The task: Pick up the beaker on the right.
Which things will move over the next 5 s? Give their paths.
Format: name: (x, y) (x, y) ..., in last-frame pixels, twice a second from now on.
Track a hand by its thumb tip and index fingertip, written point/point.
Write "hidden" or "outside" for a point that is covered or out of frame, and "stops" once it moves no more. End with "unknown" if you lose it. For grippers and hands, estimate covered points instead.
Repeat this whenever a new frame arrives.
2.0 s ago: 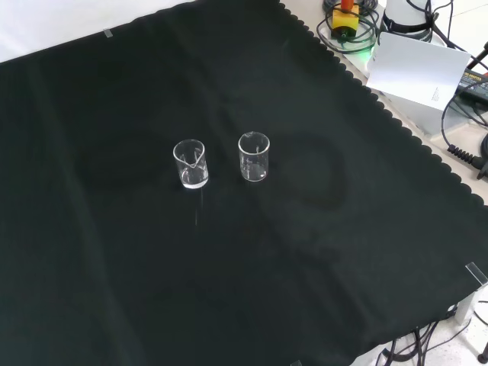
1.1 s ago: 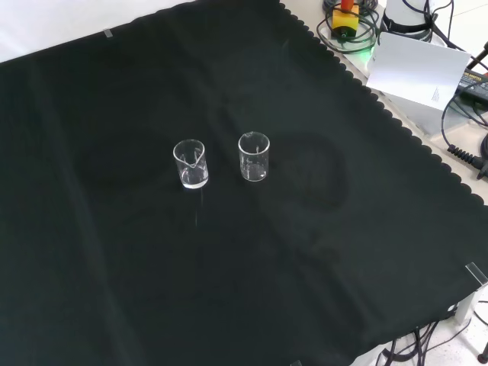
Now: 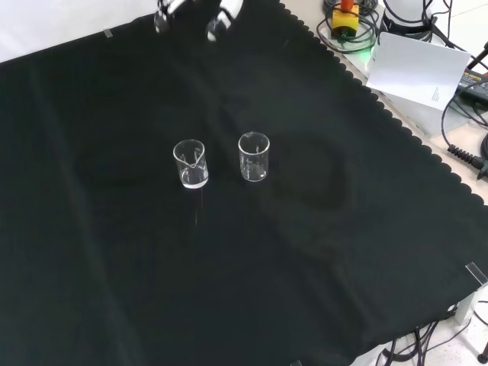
white five-fingered robot hand: (211, 37)/(159, 30) (215, 71)/(161, 67) (219, 104)/(162, 105) (214, 116)/(157, 120) (215, 130)/(160, 135) (220, 144)/(168, 149) (214, 138)/(161, 143) (208, 136)/(154, 140) (205, 134)/(150, 143) (210, 135)/(156, 145) (210, 141)/(157, 151)

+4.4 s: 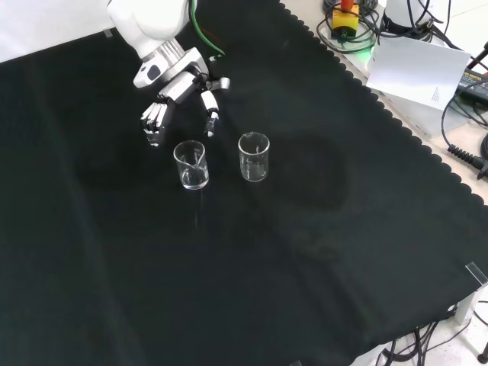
white five-fingered robot hand: (210, 134)/(156, 143) (209, 140)/(156, 149) (214, 146)/(161, 159) (217, 150)/(163, 165) (217, 153)/(167, 169) (214, 153)/(166, 169) (214, 156)/(166, 171) (216, 159)/(168, 175) (214, 162)/(169, 177) (213, 162)/(174, 176) (215, 156)/(176, 165)

